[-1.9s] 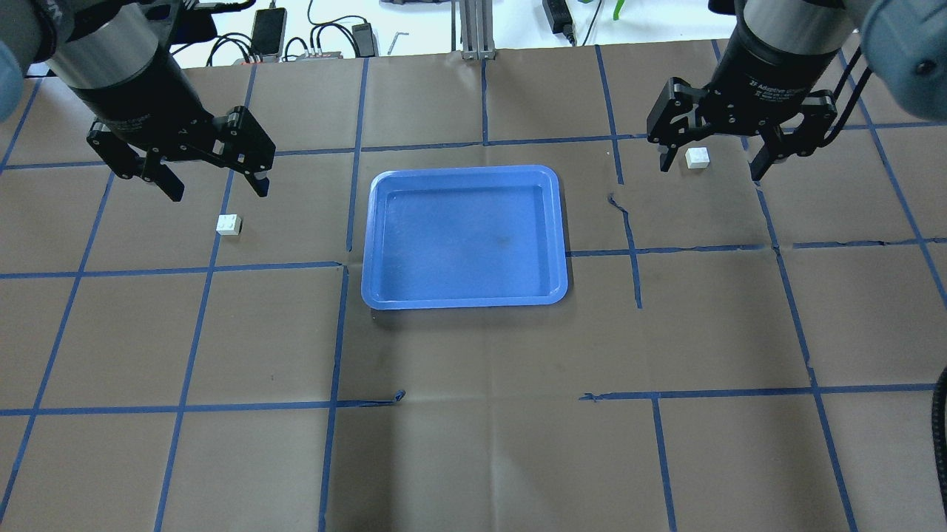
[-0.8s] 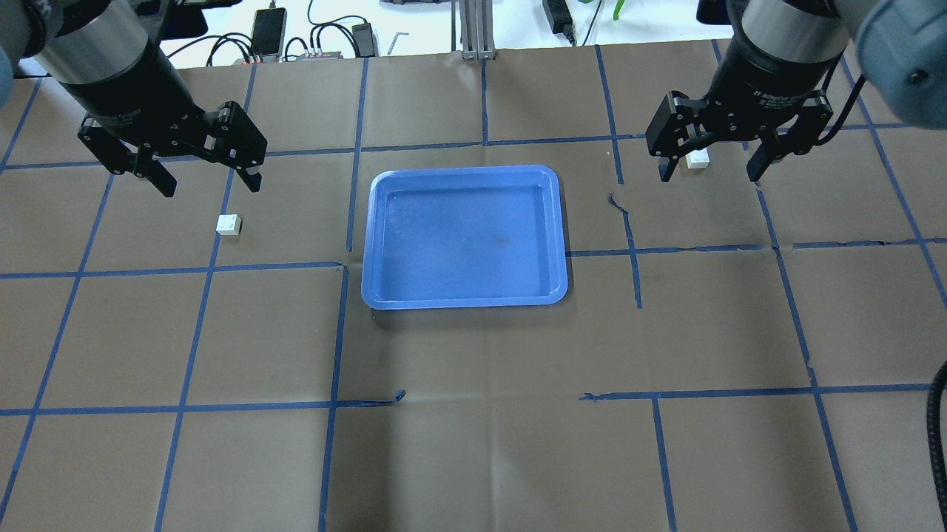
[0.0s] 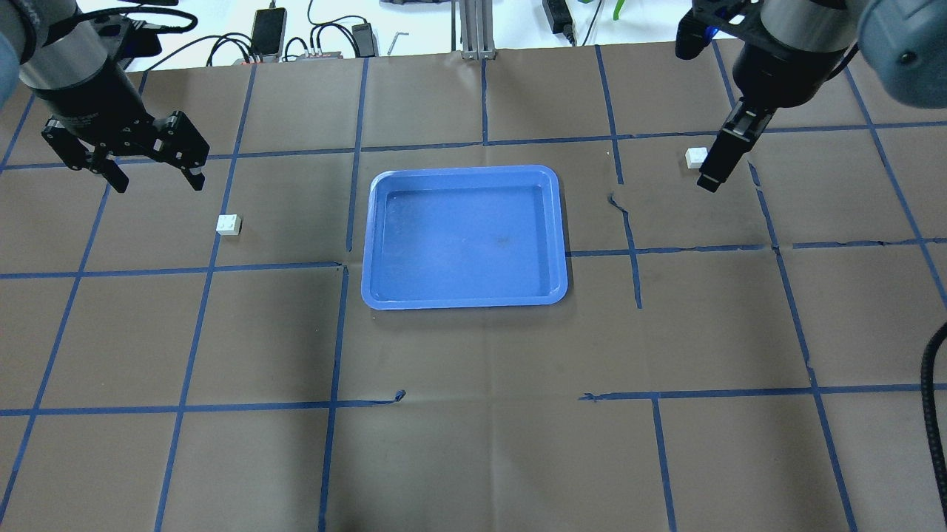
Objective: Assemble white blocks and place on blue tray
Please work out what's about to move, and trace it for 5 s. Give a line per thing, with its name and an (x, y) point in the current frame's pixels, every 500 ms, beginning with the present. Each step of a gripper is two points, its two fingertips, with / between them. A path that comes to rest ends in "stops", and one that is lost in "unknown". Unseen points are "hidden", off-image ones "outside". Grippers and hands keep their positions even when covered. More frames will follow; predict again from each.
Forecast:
small white block: (228, 225) (228, 225) (228, 225) (228, 225) (228, 223) (230, 218) (252, 216) (326, 221) (401, 227) (457, 232) (454, 239)
robot's left gripper: (133, 187)/(198, 185) (157, 187)/(213, 187) (193, 195)/(242, 194) (213, 211)/(258, 211) (216, 221)/(254, 221) (224, 227)/(241, 227) (250, 211)/(268, 213) (364, 211)/(379, 222) (427, 216)/(433, 233) (458, 226)/(458, 244) (457, 233)/(457, 250)
robot's right gripper: (734, 173)/(750, 122) (789, 104)/(774, 54) (797, 105)/(779, 59) (774, 134)/(759, 90) (735, 158)/(723, 116) (721, 177)/(709, 137) (709, 183)/(698, 144) (707, 182)/(697, 144) (700, 170)/(695, 152) (705, 158)/(701, 142) (709, 141)/(705, 123)

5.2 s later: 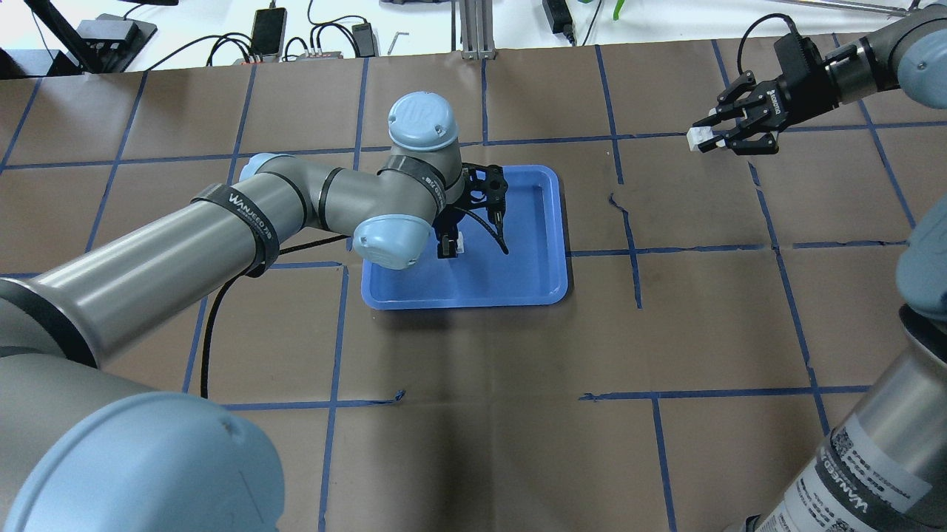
small white block: (700, 139) (678, 161) (656, 171) (625, 181) (551, 208) (495, 229) (488, 232) (479, 234) (474, 237) (470, 241) (468, 245)
robot's left gripper: (453, 235)/(453, 252) (449, 229)/(450, 260) (430, 207)/(434, 253) (363, 194)/(373, 245) (297, 183)/(346, 221) (261, 194)/(335, 198) (261, 191)/(336, 190) (263, 185)/(336, 184) (265, 182)/(338, 181) stops
robot's right gripper: (701, 147)/(697, 129) (679, 170)/(674, 152) (655, 181)/(651, 163) (602, 197)/(599, 179) (517, 208)/(519, 190) (492, 242)/(495, 224) (488, 246)/(491, 228) (478, 242)/(481, 225) (472, 246)/(475, 229) (468, 251)/(470, 234) (466, 254)/(468, 237)

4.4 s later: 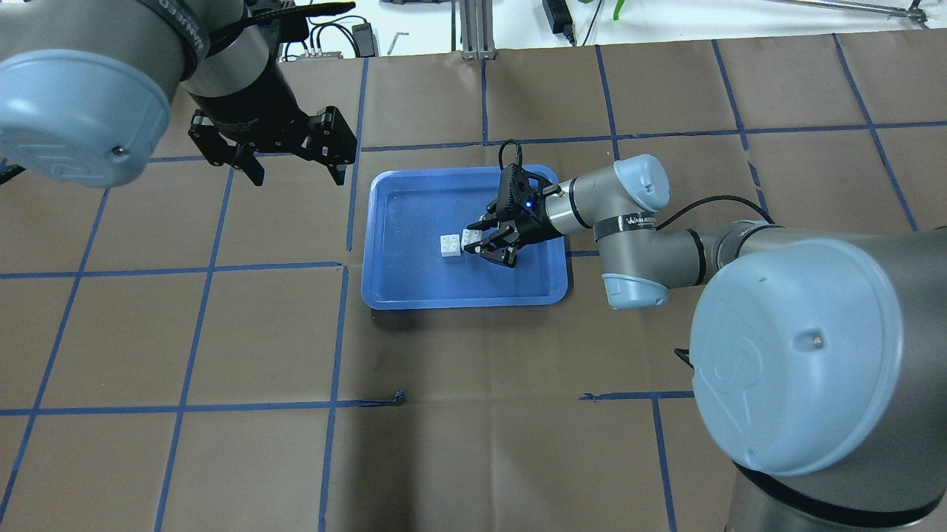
robot's left gripper: (267, 179)/(340, 177) (268, 179)/(341, 177) (267, 179)/(340, 177) (265, 177)/(338, 176) (264, 178)/(337, 177) (265, 179)/(338, 178) (267, 181)/(340, 180) (268, 181)/(341, 180) (268, 183)/(340, 182) (279, 205)/(349, 205) (275, 213)/(346, 216)
robot's right gripper: (468, 250)/(471, 233) (466, 253)/(469, 236) (465, 255)/(468, 238) (465, 255)/(468, 238) (465, 256)/(468, 238) (465, 258)/(468, 238) (465, 257)/(469, 235) (480, 237)/(494, 196) (533, 216)/(557, 179) (595, 208)/(630, 176) (635, 206)/(689, 185)

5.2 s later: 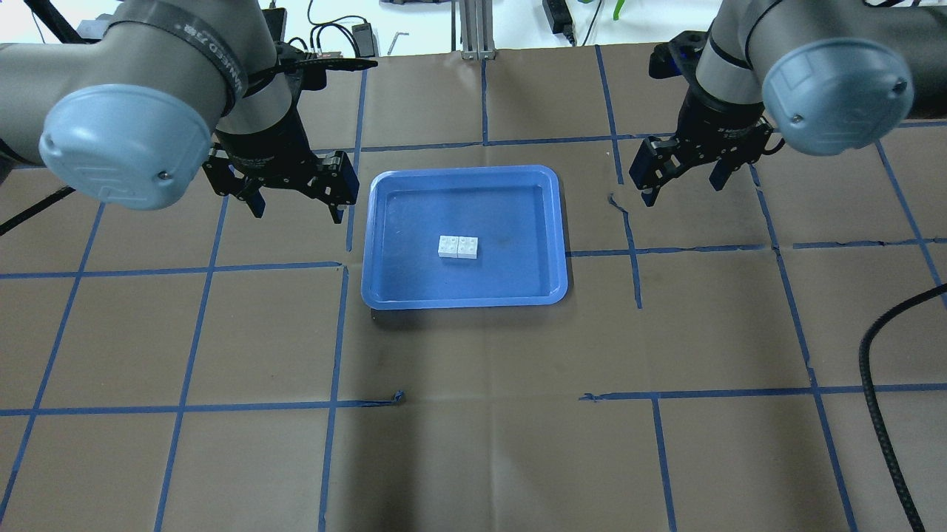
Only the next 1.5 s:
robot's left gripper: (266, 212)/(337, 217) (265, 195)/(337, 200) (281, 179)/(354, 182) (284, 179)/(356, 182)
robot's right gripper: (649, 202)/(711, 187) (665, 193)/(742, 189) stops

